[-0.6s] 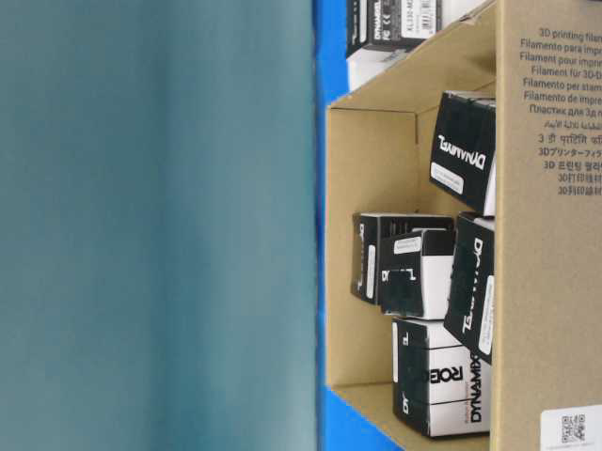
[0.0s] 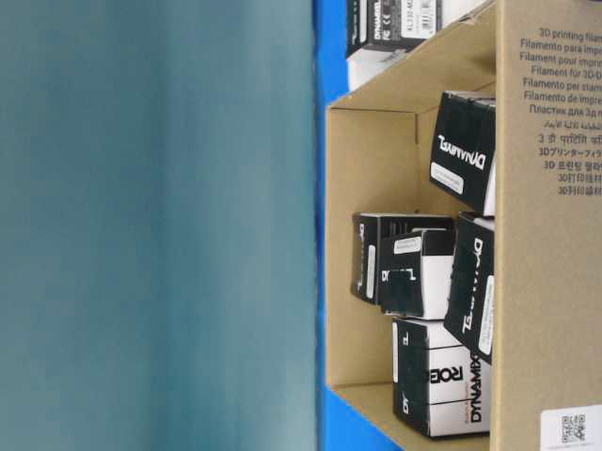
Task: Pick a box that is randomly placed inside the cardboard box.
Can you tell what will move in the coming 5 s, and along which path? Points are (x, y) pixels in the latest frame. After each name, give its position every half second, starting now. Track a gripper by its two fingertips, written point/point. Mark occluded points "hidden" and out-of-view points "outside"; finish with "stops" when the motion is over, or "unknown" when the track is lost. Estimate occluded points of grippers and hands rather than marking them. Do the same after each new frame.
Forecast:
black and white Dynamixel box: (444, 378) (444, 378) (444, 378) (444, 378) (444, 378) (444, 378) (444, 378) (444, 378) (444, 378) (383, 376) (158, 324)
black robot gripper: outside outside (164, 160)/(159, 156) (275, 250)/(269, 245) (307, 297)/(301, 293) (335, 370)/(324, 359) (397, 391)/(379, 370) (457, 378)/(432, 348) (484, 382)/(454, 348) (411, 382)/(391, 346) (162, 333)/(152, 291)

